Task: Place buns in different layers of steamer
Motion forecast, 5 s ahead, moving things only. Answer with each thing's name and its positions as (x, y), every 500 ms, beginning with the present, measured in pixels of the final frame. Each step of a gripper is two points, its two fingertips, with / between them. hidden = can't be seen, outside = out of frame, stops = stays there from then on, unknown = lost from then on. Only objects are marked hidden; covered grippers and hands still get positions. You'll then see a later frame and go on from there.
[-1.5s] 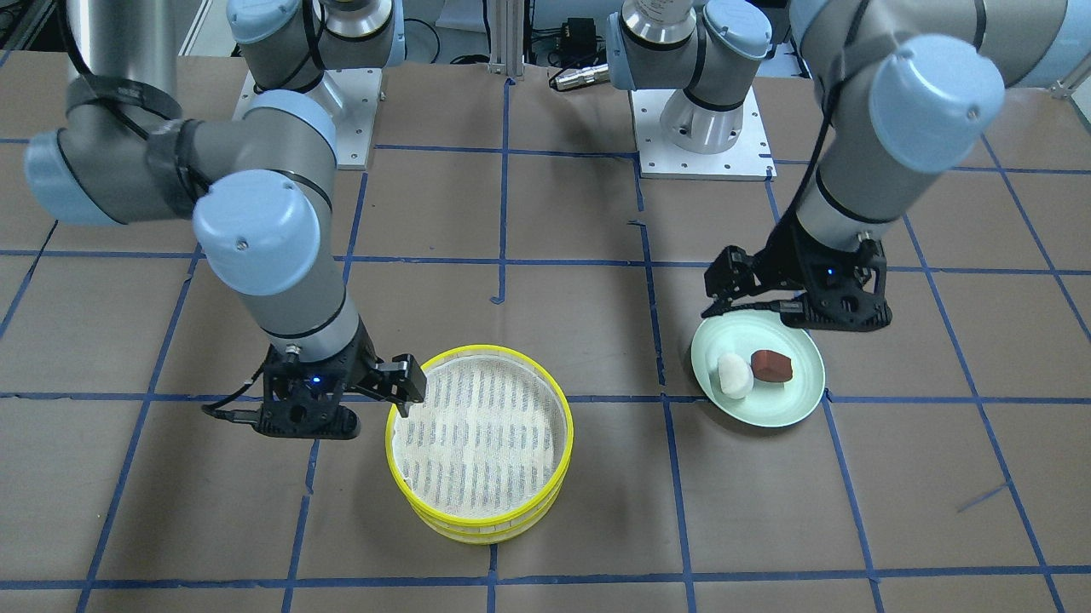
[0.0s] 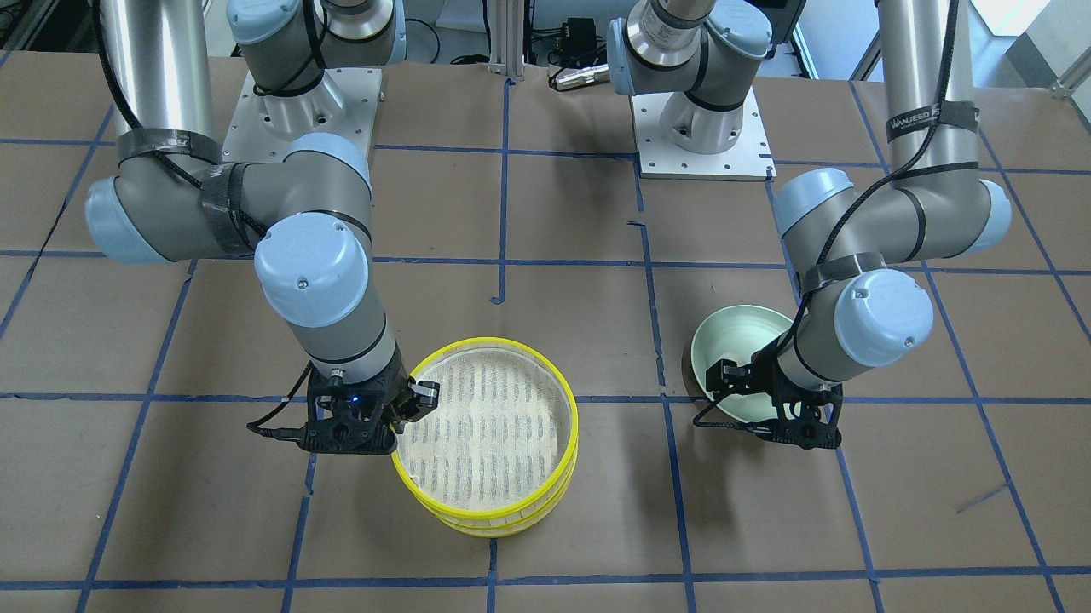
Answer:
yellow-rimmed steamer layer: (486, 431) (461, 418) (407, 399) (324, 391) (290, 391) (276, 392) (263, 393) (334, 399) (436, 407) (479, 414) (474, 420)
white bun: hidden hidden hidden (661, 400) (632, 412) (592, 429) (551, 445) (540, 450) (540, 450) hidden hidden
robot's left gripper: (766, 392)/(712, 386) (748, 375)/(703, 371) (740, 374)/(729, 372) (691, 384)/(687, 384) (528, 419)/(525, 420) (526, 429)/(495, 433) (552, 423)/(498, 426) (738, 392)/(684, 390) (809, 356)/(761, 348) (788, 351)/(747, 343) (770, 353)/(753, 350)
robot's right gripper: (394, 423)/(388, 423) (377, 410)/(370, 409) (322, 390)/(314, 390) (218, 378)/(210, 378) (143, 376)/(135, 375) (136, 375)/(128, 374) (140, 377)/(132, 376) (249, 382)/(241, 381) (367, 391)/(360, 389) (388, 396)/(381, 395) (383, 401)/(377, 399)

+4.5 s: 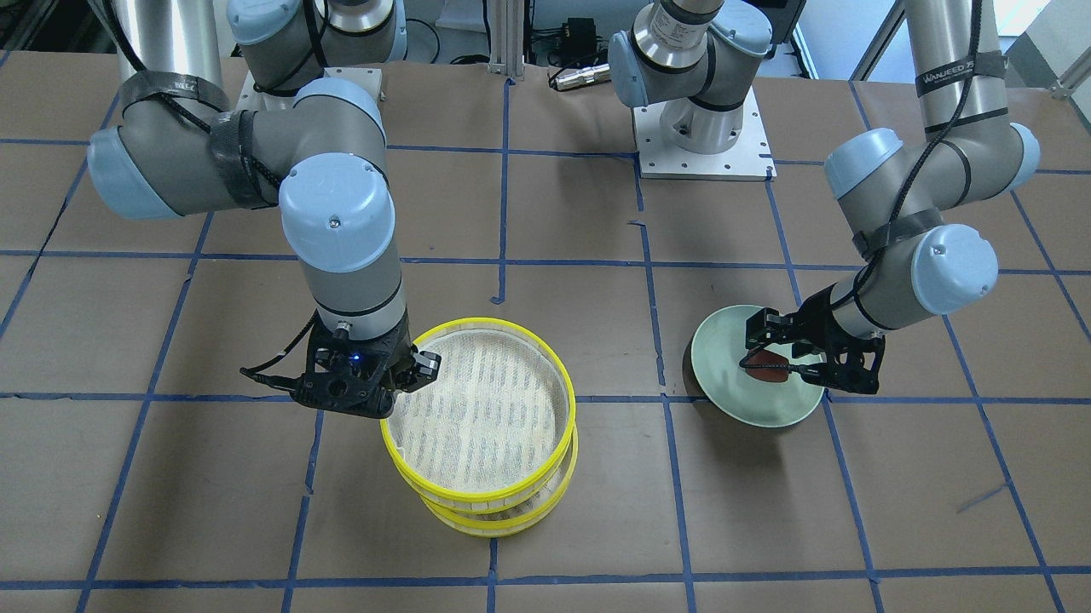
yellow-rimmed steamer layer: (479, 414) (474, 420) (477, 427) (481, 433) (486, 433) stops
brown bun: (767, 364) (761, 364) (766, 374) (769, 381) (762, 381) (755, 380) (754, 380) (755, 380) (755, 380) (757, 380) (689, 380)
robot's left gripper: (788, 351)/(747, 343) (770, 353)/(753, 350) (775, 360)/(774, 360) (769, 370)/(769, 370) (761, 367)/(760, 367) (761, 367)/(761, 367) (763, 368)/(763, 368) (763, 367)/(763, 367) (764, 367)/(763, 367) (765, 368)/(765, 368) (731, 371)/(731, 371)
robot's right gripper: (388, 396)/(381, 395) (383, 401)/(377, 399) (386, 407)/(380, 406) (390, 414)/(383, 412) (402, 418)/(395, 416) (404, 417)/(397, 416) (404, 416)/(397, 415) (406, 414)/(400, 413) (405, 409)/(399, 408) (410, 409)/(397, 406) (421, 395)/(352, 384)

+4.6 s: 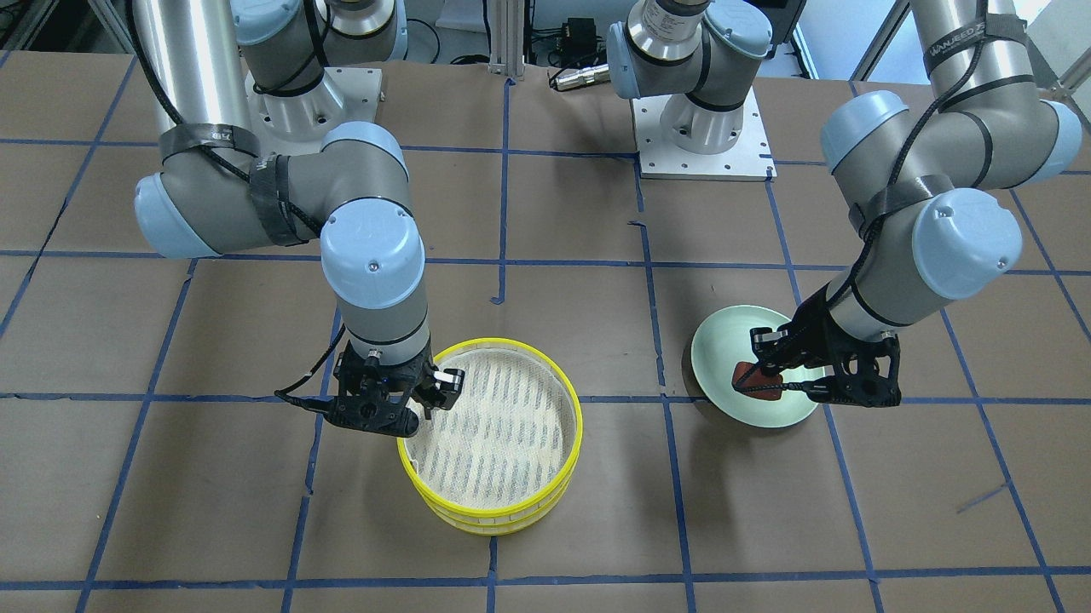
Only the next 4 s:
brown bun: (757, 380) (663, 380) (569, 381) (500, 388) (495, 412) (491, 434) stops
robot's left gripper: (765, 368)/(764, 368) (701, 372)/(701, 372) (563, 352)/(563, 352) (501, 388)/(498, 388) (546, 385)/(491, 384) (746, 256)/(666, 253) (774, 211)/(694, 208) (736, 219)/(658, 212) (728, 220)/(651, 213)
robot's right gripper: (419, 410)/(387, 405) (405, 376)/(331, 365) (316, 264)/(233, 254) (305, 243)/(222, 235) (304, 242)/(220, 234) (304, 243)/(219, 235) (303, 248)/(217, 241) (294, 268)/(204, 261) (308, 263)/(219, 258)

